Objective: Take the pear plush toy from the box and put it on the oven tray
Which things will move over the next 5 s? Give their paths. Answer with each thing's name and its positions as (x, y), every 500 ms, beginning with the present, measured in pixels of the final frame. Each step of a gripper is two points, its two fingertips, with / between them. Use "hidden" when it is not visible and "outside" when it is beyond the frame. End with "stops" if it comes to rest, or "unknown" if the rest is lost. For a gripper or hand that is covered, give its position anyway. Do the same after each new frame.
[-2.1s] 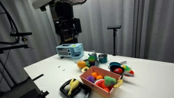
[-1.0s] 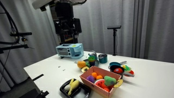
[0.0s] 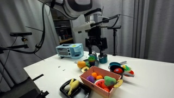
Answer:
green pear plush toy: (110, 81) (110, 81) (110, 81) (110, 81) (110, 82) (111, 82) (110, 74) (110, 70) (112, 77) (113, 81) (113, 82)
red checkered basket: (101, 81) (101, 81) (101, 81) (101, 81) (101, 81) (101, 81) (102, 77) (102, 76) (103, 79) (104, 81) (104, 81)
gripper: (102, 57)/(91, 54) (106, 60)/(95, 57) (106, 59)/(96, 57) (109, 67)/(100, 63) (116, 83)/(107, 79) (119, 87)/(112, 84) (117, 78)/(113, 77) (116, 72)/(111, 71) (120, 67)/(107, 66) (117, 70)/(106, 66) (115, 77)/(106, 73)

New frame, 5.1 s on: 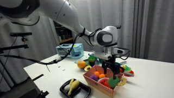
green pear plush toy: (113, 82) (113, 82) (113, 82) (113, 82) (114, 83) (114, 83) (113, 83) (113, 82) (111, 73) (106, 60) (99, 55)
gripper: (115, 79)/(106, 74) (115, 81)/(105, 77) (119, 83)/(109, 79) (120, 83)/(112, 80) (118, 81)/(111, 79) (119, 81)/(109, 78) (118, 82)/(108, 78) (115, 83)/(109, 81) (112, 75)/(110, 74) (108, 59)/(106, 58) (101, 54)/(99, 54)

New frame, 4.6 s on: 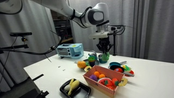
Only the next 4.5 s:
green pear plush toy: (105, 57) (97, 55) (87, 60) (89, 69) (86, 75) (83, 74) (80, 73) (76, 77) (78, 86) (80, 92)
gripper: (107, 57)/(105, 56) (99, 54)/(97, 54) (87, 59)/(86, 59) (90, 67)/(88, 67) (87, 75)/(85, 75) (82, 73)/(81, 73) (81, 72)/(80, 72) (77, 75)/(75, 75) (78, 79)/(75, 79) (83, 76)/(75, 76)

